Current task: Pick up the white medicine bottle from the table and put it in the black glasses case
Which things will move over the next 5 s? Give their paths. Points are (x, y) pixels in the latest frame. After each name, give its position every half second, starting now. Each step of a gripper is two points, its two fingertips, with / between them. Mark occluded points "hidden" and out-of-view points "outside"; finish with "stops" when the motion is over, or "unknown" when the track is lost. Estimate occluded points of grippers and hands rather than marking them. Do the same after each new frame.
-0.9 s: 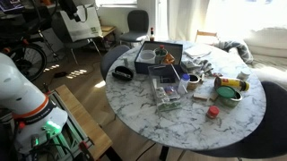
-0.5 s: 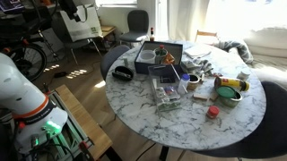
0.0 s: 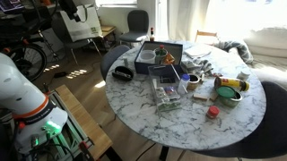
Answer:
small white medicine bottle: (126, 62) (126, 62) (126, 62) (126, 62) (126, 62) (126, 62) (126, 62) (124, 60) (117, 56) (111, 57) (111, 64)
gripper: (80, 22)/(74, 20) (89, 26)/(82, 24) (109, 42)/(102, 38) (119, 53)/(113, 48) (125, 59)/(119, 54) (128, 61)/(122, 55) (127, 61)/(124, 58) (125, 60)/(123, 58) (118, 53)/(116, 50) (111, 56)/(110, 52) (111, 64)/(111, 59)

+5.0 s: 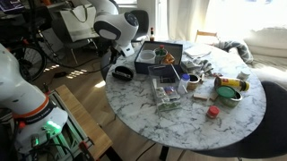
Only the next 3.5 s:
small white medicine bottle: (111, 64) (113, 68) hidden hidden hidden (118, 73) stops
gripper: (111, 64)/(111, 59) (112, 66)/(114, 62) (114, 69)/(116, 65) (116, 73)/(118, 69) (117, 75)/(121, 68) (119, 72)/(123, 60) (120, 62)/(121, 51) (121, 49)/(121, 42)

